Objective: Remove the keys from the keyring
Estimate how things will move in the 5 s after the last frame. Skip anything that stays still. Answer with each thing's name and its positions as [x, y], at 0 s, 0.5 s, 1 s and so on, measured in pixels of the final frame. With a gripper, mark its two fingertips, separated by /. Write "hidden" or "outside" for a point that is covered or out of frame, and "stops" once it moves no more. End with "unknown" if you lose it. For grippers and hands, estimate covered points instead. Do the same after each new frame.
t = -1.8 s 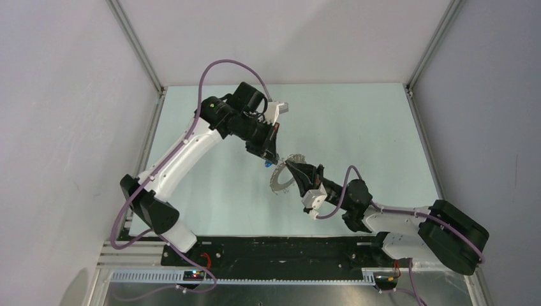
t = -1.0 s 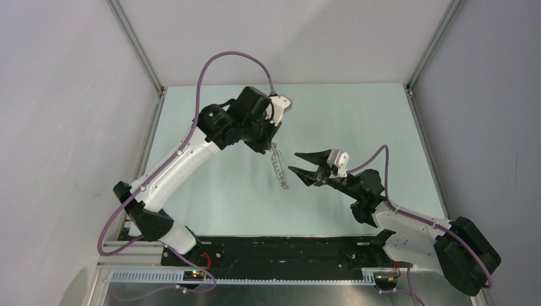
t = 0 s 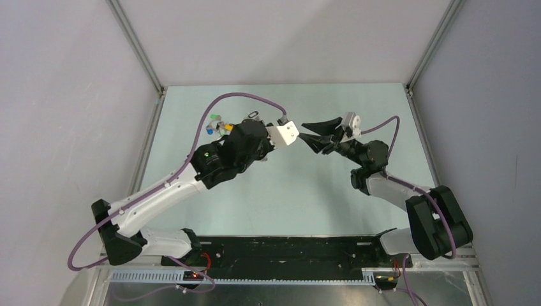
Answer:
metal keyring disc with small rings: [263, 142] [276, 153] [281, 150] [278, 151] [280, 153] [277, 141] [282, 144] [282, 151] [279, 153] [284, 156] [270, 151]
robot's left gripper: [262, 132]/[262, 132] [270, 120]/[270, 120] [276, 126]/[276, 126] [278, 125]/[278, 125] [280, 127]/[280, 127] [279, 127]/[279, 127] [277, 128]/[277, 129] [278, 129]/[278, 129] [278, 131]/[278, 131] [275, 136]/[275, 136] [274, 134]/[274, 134]
robot's right gripper: [298, 132]/[302, 124] [294, 131]/[296, 123] [283, 139]/[284, 133] [286, 138]/[287, 132] [281, 144]/[281, 138] [275, 151]/[275, 145] [275, 150]/[275, 145] [287, 140]/[287, 134] [289, 134]/[290, 127] [288, 136]/[291, 128] [278, 146]/[278, 144]

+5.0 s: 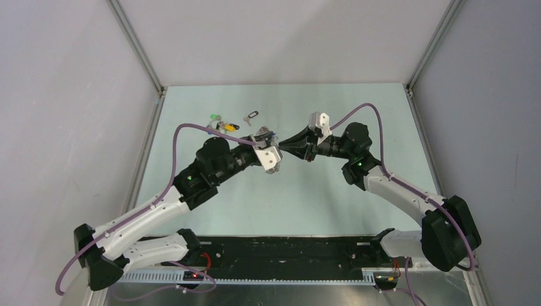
robot's right gripper: [278, 146]/[279, 144] [275, 144]/[276, 141] [275, 140]/[276, 137] [275, 139]/[275, 139] [275, 139]/[275, 139] [275, 144]/[276, 141] [286, 136]/[289, 130] [283, 143]/[285, 138] [280, 145]/[281, 138] [278, 144]/[279, 140] [278, 143]/[278, 143]

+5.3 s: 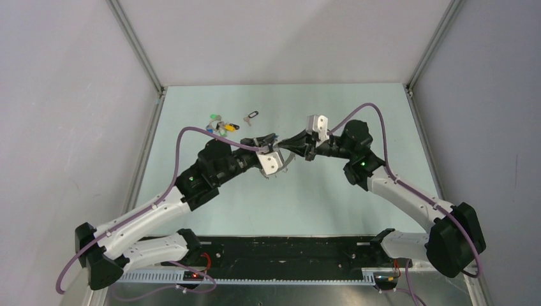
metal keyring disc with small rings: [278, 158] [281, 156] [278, 160] [291, 159] [288, 157] [283, 159] [282, 158] [284, 161] [285, 159] [279, 160] [275, 163]
robot's right gripper: [278, 144]/[278, 144] [275, 146]/[275, 146] [275, 147]/[275, 147] [283, 145]/[284, 142] [287, 144]/[289, 139] [288, 154]/[292, 145] [283, 166]/[287, 156] [287, 154]/[291, 145] [280, 153]/[283, 146] [279, 147]/[279, 147] [279, 146]/[279, 146]

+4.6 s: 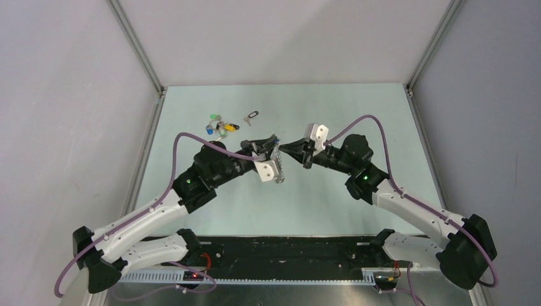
robot's left gripper: [278, 139]/[278, 139] [278, 138]/[278, 138] [278, 140]/[278, 140] [279, 141]/[279, 141] [283, 143]/[283, 143] [281, 147]/[281, 147] [276, 144]/[276, 144] [273, 145]/[273, 145] [272, 146]/[272, 146] [273, 151]/[273, 151] [272, 152]/[272, 152]
robot's right gripper: [279, 147]/[279, 147] [279, 147]/[279, 147] [278, 147]/[278, 147] [277, 148]/[277, 148] [282, 147]/[282, 147] [284, 147]/[284, 147] [289, 138]/[289, 138] [285, 152]/[292, 138] [275, 165]/[282, 147] [269, 161]/[273, 149] [266, 158]/[269, 151]

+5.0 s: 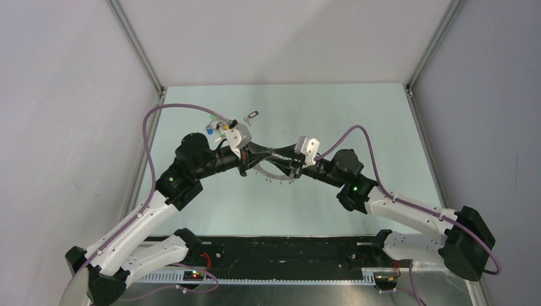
robot's right gripper: [266, 158]/[269, 151] [269, 156]/[271, 150] [273, 155]/[276, 149] [277, 152]/[279, 148] [276, 155]/[278, 152] [274, 166]/[276, 159] [271, 163]/[272, 158] [274, 161]/[276, 155] [271, 163]/[274, 155] [270, 166]/[272, 157] [274, 162]/[274, 160]

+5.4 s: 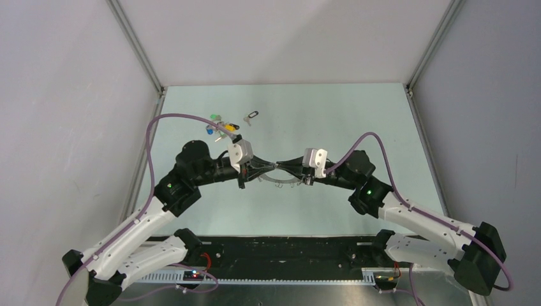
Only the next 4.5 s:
metal keyring disc with small rings: [281, 175] [281, 178] [281, 178] [283, 177] [278, 177] [267, 170] [273, 152] [275, 162] [276, 172] [276, 173]
robot's left gripper: [273, 165]/[273, 165] [273, 162]/[273, 162] [273, 159]/[273, 159] [273, 155]/[273, 155] [271, 151]/[271, 151] [266, 145]/[266, 145] [264, 148]/[264, 148] [265, 150]/[265, 150] [266, 152]/[266, 152] [268, 155]/[268, 155]
robot's right gripper: [276, 164]/[276, 164] [277, 162]/[277, 162] [275, 162]/[275, 162] [280, 157]/[280, 157] [279, 151]/[279, 151] [274, 146]/[275, 145] [276, 162]/[278, 156] [275, 153]/[278, 148] [272, 152]/[274, 143] [268, 158]/[269, 150]

